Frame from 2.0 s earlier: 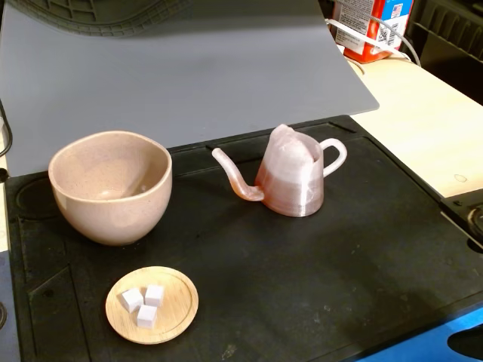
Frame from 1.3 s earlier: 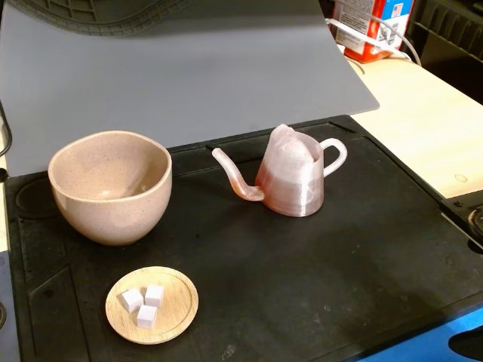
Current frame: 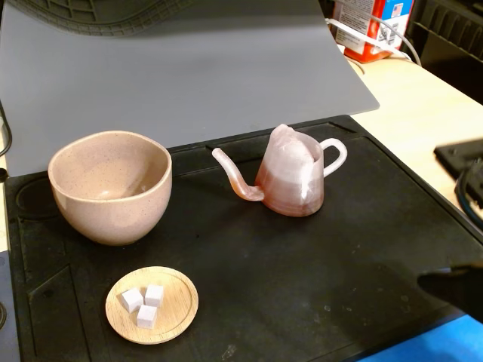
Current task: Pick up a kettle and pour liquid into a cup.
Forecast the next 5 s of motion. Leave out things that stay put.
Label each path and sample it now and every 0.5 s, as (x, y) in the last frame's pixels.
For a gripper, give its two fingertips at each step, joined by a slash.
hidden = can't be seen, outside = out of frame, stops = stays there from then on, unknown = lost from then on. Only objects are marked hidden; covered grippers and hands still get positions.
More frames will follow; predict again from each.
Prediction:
translucent pink kettle: (288, 173) (288, 173) (288, 173) (288, 173) (288, 173) (286, 173) (284, 172) (282, 171) (281, 170) (276, 156) (265, 121)
gripper: (440, 290)/(440, 290) (413, 217)/(413, 217) (405, 185)/(384, 188) (363, 147)/(342, 155) (340, 146)/(311, 159) (320, 141)/(292, 155) (314, 133)/(287, 147) (325, 131)/(298, 144) (323, 124)/(297, 138) (325, 125)/(322, 127) (318, 82)/(315, 83)

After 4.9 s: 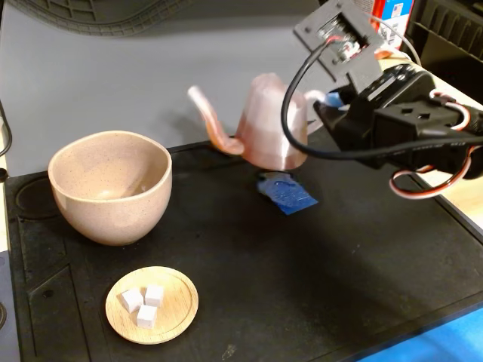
translucent pink kettle: (269, 124) (252, 107) (235, 89) (235, 80) (223, 97) (226, 98) (222, 76) (261, 132) (278, 156) (283, 170) (281, 170)
gripper: (318, 87)/(315, 89) (291, 52)/(288, 54) (286, 18)/(283, 20) (267, 6)/(265, 9) (241, 7)/(240, 11) (240, 7)/(239, 11) (259, 7)/(257, 10) (298, 71)/(297, 74) (319, 103)/(317, 105) (324, 118)/(322, 120) (323, 117)/(321, 119)

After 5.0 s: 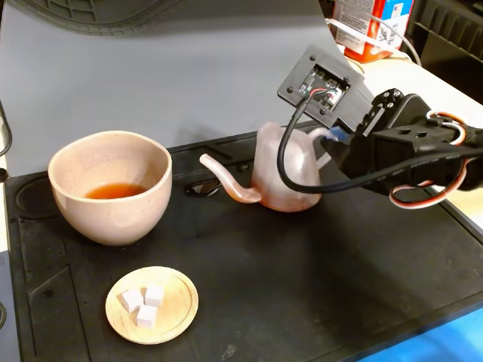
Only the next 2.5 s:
translucent pink kettle: (281, 170) (289, 172) stops
gripper: (323, 117)/(321, 119) (325, 125)/(317, 133) (327, 138)/(319, 147) (363, 126)/(353, 136) (444, 51)/(443, 51) (453, 253)/(453, 252)

